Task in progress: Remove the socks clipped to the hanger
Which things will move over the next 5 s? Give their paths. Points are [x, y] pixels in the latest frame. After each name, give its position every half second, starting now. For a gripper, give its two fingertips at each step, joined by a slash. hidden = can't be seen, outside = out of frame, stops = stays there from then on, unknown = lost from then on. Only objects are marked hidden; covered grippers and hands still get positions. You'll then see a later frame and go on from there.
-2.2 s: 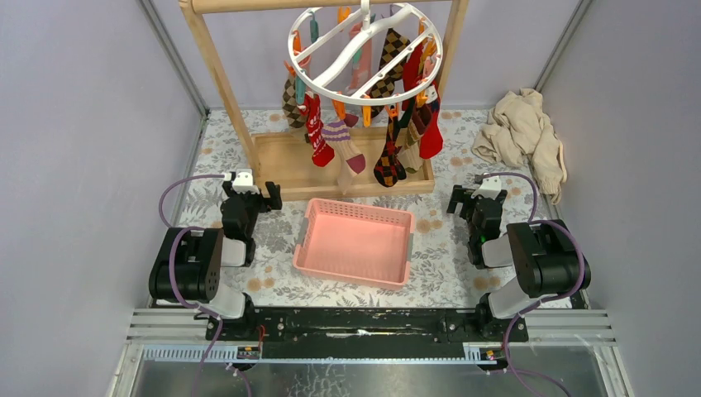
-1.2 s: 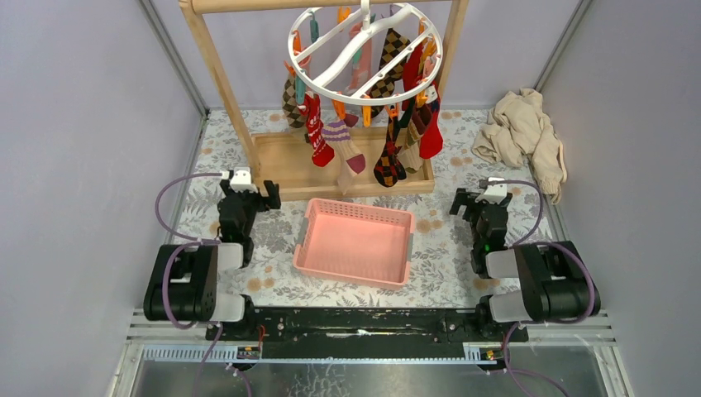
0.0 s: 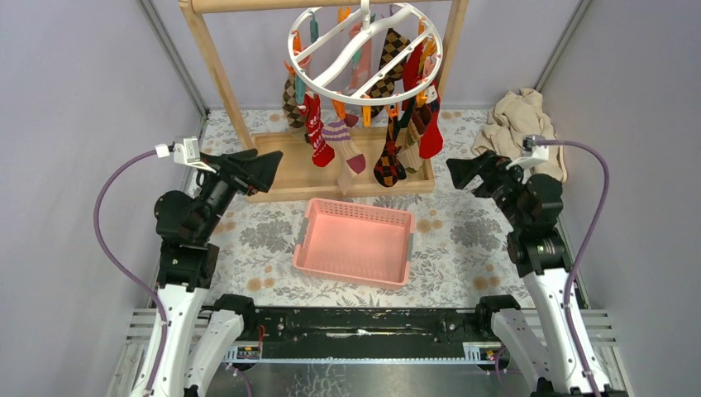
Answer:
robot's left gripper: [259, 149]/[281, 150] [280, 164]/[297, 158] [283, 169]/[300, 164] [310, 188]/[335, 186] [310, 205]/[337, 201] [317, 202]/[343, 200] [318, 206]/[343, 204] [329, 212]/[350, 211] [341, 216]/[361, 217] stops
robot's right gripper: [450, 159]/[475, 163] [452, 172]/[477, 181] [437, 197]/[458, 204] [403, 209]/[420, 208] [383, 213]/[397, 208] [395, 206]/[405, 204] [390, 188]/[404, 186] [389, 182]/[404, 180] [382, 178]/[395, 176] [382, 178]/[383, 177] [381, 177]/[381, 177]

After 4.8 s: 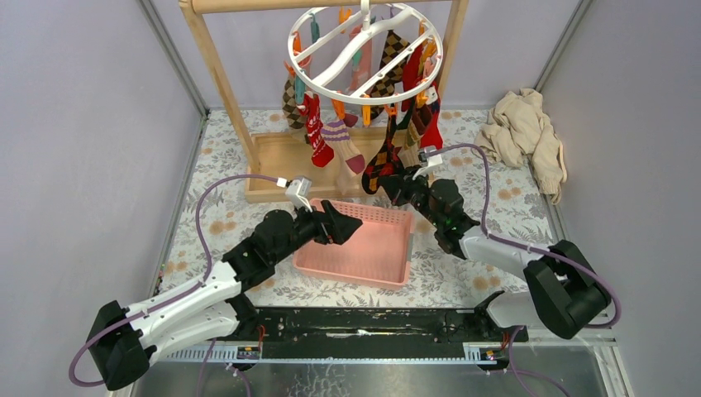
black red argyle sock: [382, 162] [388, 172] [393, 181] [395, 183] [394, 179] [388, 172] [379, 166] [374, 163] [373, 166] [374, 168] [373, 175]
robot's left gripper: [341, 217]/[361, 220] [344, 215]/[364, 218] [358, 212]/[375, 217] [364, 210]/[377, 215] [373, 216]/[373, 216] [367, 209]/[367, 209] [361, 210]/[361, 210] stops
robot's right gripper: [380, 178]/[380, 178] [383, 182]/[383, 182] [387, 203]/[387, 203] [387, 209]/[387, 209] [387, 211]/[387, 211] [393, 203]/[407, 195] [397, 170]/[418, 160] [387, 136]/[410, 125] [379, 119]/[401, 108] [378, 110]/[397, 101] [387, 102]/[390, 100]

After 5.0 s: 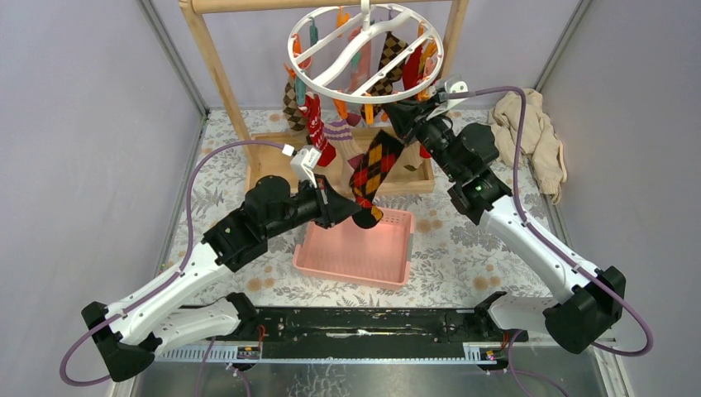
black red argyle sock: [373, 175] [354, 233] [361, 234] [350, 254] stops
beige purple striped sock: [346, 151] [356, 156] [358, 151] [351, 153] [347, 150] [349, 154] [356, 156] [363, 159] [364, 165] stops
robot's left gripper: [361, 206]/[361, 206] [362, 210]/[362, 210] [360, 221]/[360, 221] [336, 239]/[353, 240] [327, 227]/[354, 226] [300, 217]/[328, 212] [298, 219]/[325, 214] [307, 184]/[336, 181] [320, 147]/[352, 144] [324, 122]/[353, 119] [334, 117]/[356, 115]
robot's right gripper: [387, 102]/[390, 100] [379, 110]/[406, 97] [397, 146]/[425, 131] [390, 171]/[415, 158] [379, 183]/[398, 172] [354, 188]/[370, 180] [349, 173]/[351, 172] [357, 176]/[358, 175] [359, 189]/[359, 189] [357, 194]/[357, 194] [356, 195]/[357, 194]

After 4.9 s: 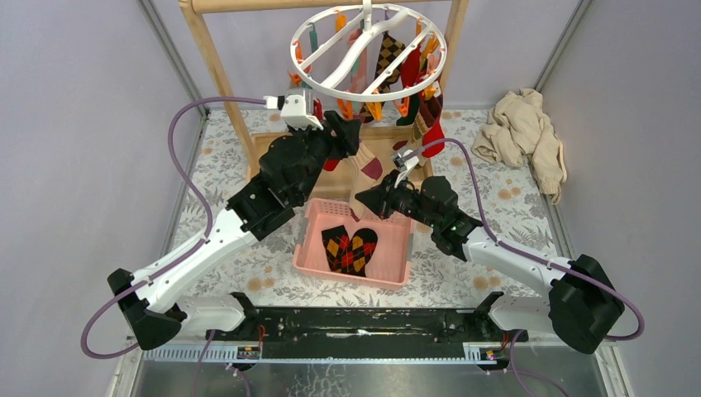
beige purple striped sock: [363, 170] [364, 170] [365, 170] [365, 171] [363, 210] [365, 237] [365, 249] stops
robot's left gripper: [334, 119]/[357, 117] [337, 110]/[358, 108] [337, 105]/[354, 103] [345, 103]/[351, 102] [342, 103]/[352, 102] [323, 117]/[357, 116] [304, 136]/[338, 135] [278, 159]/[310, 155] [261, 172]/[294, 164] [254, 178]/[286, 169] [265, 191]/[296, 184]
robot's right gripper: [356, 195]/[357, 194] [357, 194]/[358, 193] [358, 194]/[358, 194] [358, 195]/[358, 195] [362, 205]/[363, 204] [362, 239]/[362, 239] [363, 251]/[364, 251] [365, 240]/[373, 235] [357, 223]/[375, 210] [340, 197]/[359, 185] [315, 165]/[335, 155]

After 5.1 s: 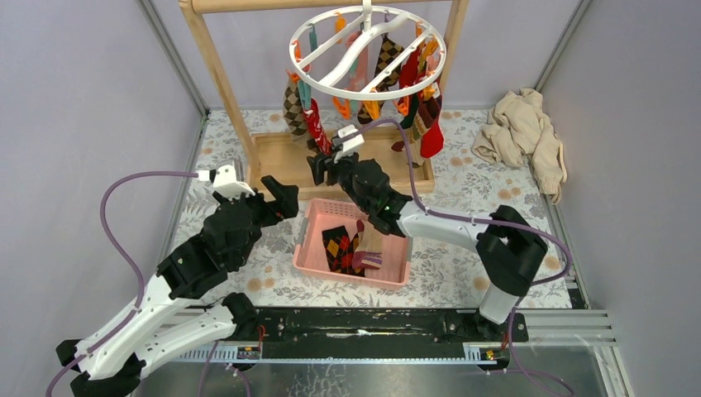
red white patterned sock: [319, 134] [321, 129] [328, 134] [334, 138] [334, 138] [334, 137] [339, 143] [357, 175] [355, 223] [361, 240] [368, 242]
robot's left gripper: [265, 193]/[296, 186] [265, 194]/[295, 187] [268, 189]/[300, 183] [303, 124]/[338, 118] [302, 102]/[333, 95] [313, 99]/[332, 96] [320, 98]/[327, 97] [316, 101]/[331, 99] [302, 125]/[333, 122] [293, 158]/[322, 156] [300, 201]/[328, 198]
robot's right gripper: [309, 157]/[330, 146] [322, 145]/[325, 144] [333, 156]/[334, 155] [338, 155]/[339, 155] [341, 154]/[341, 154] [341, 155]/[342, 155] [343, 160]/[344, 160] [353, 176]/[354, 176] [355, 228]/[356, 228] [363, 261]/[374, 250] [370, 246]/[392, 230]

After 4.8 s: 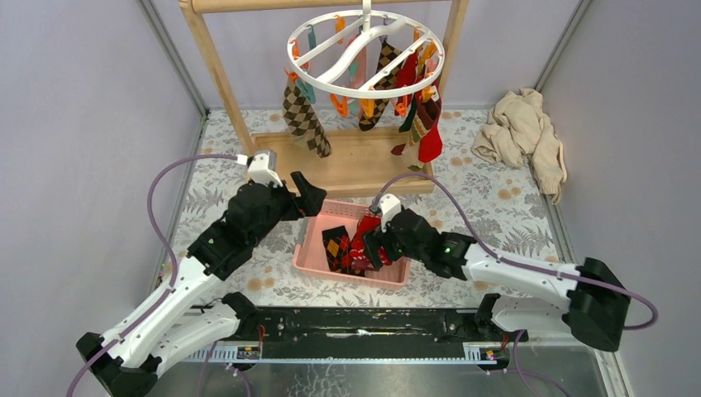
robot's left gripper: [297, 193]/[325, 190] [311, 214]/[334, 212] [312, 233]/[333, 232] [313, 240]/[341, 239] [340, 200]/[371, 206] [369, 166]/[399, 174] [377, 159]/[406, 167] [375, 156]/[404, 163] [370, 155]/[399, 161] [375, 146]/[404, 151] [381, 145]/[408, 151]
robot's right gripper: [365, 252]/[387, 234] [396, 239]/[402, 236] [410, 213]/[422, 211] [406, 173]/[426, 172] [420, 168]/[440, 169] [431, 184]/[452, 185] [433, 191]/[454, 192] [431, 197]/[452, 198] [430, 198]/[452, 199] stops

